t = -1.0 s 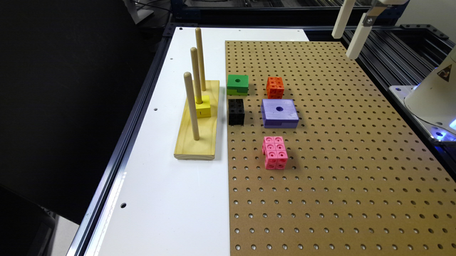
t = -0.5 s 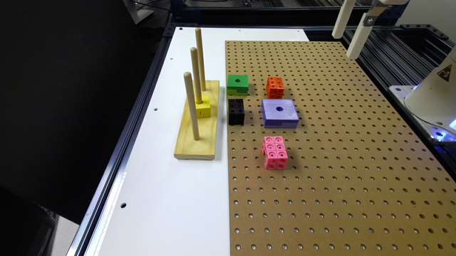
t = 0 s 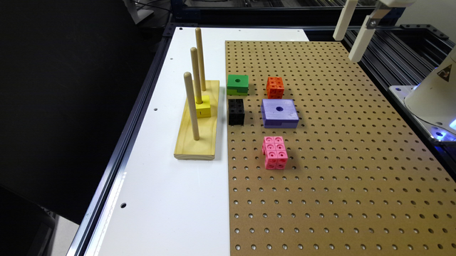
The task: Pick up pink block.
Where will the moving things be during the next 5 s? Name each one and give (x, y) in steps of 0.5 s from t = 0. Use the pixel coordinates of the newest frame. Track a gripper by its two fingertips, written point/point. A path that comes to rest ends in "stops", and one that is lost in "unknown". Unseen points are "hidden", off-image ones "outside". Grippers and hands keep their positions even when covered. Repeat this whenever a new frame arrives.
robot gripper: (338, 39)/(353, 60) (334, 41)/(350, 64) (331, 44)/(347, 68) (319, 50)/(334, 76) (312, 59)/(327, 88) (304, 68)/(320, 99) (295, 75)/(310, 110) (293, 82)/(307, 117) (286, 102)/(297, 138) (282, 116)/(292, 152) (279, 126)/(288, 160)

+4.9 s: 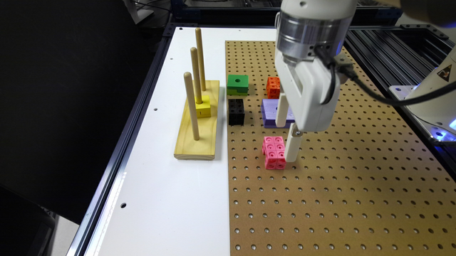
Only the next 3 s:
pink block: (274, 153) (274, 153) (274, 153) (274, 152) (275, 144) (277, 134) (280, 125)
robot gripper: (280, 126)/(289, 161) (276, 125)/(285, 158) (276, 129)/(284, 163) (272, 137)/(278, 169) (273, 133)/(279, 163) (275, 125)/(281, 153) (277, 117)/(283, 144)

